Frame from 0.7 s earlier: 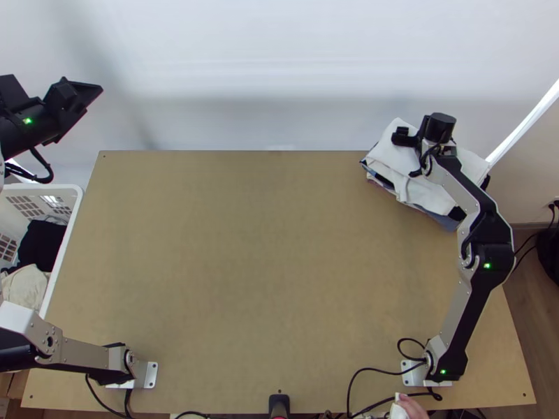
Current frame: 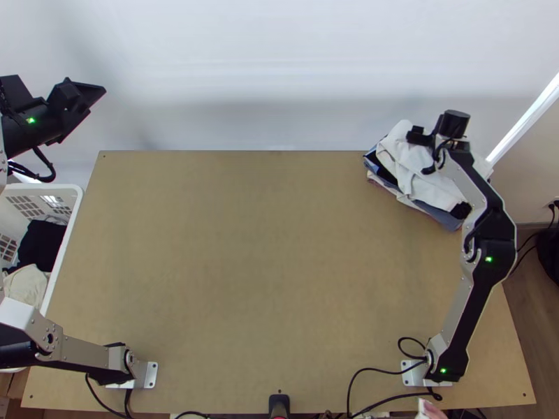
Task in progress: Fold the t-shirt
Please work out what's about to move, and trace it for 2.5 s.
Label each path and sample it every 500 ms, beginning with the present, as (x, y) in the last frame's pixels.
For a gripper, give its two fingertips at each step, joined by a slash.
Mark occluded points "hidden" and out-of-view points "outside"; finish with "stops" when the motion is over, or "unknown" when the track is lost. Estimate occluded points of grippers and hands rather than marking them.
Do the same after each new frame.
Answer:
robot's left gripper: (99, 98)/(99, 98) (84, 94)/(84, 94) (5, 116)/(5, 116) outside (45, 250)/(45, 250) (89, 256)/(89, 256)
robot's right gripper: (438, 128)/(438, 128) (515, 93)/(515, 93) outside outside (474, 235)/(474, 235) (434, 246)/(434, 246)

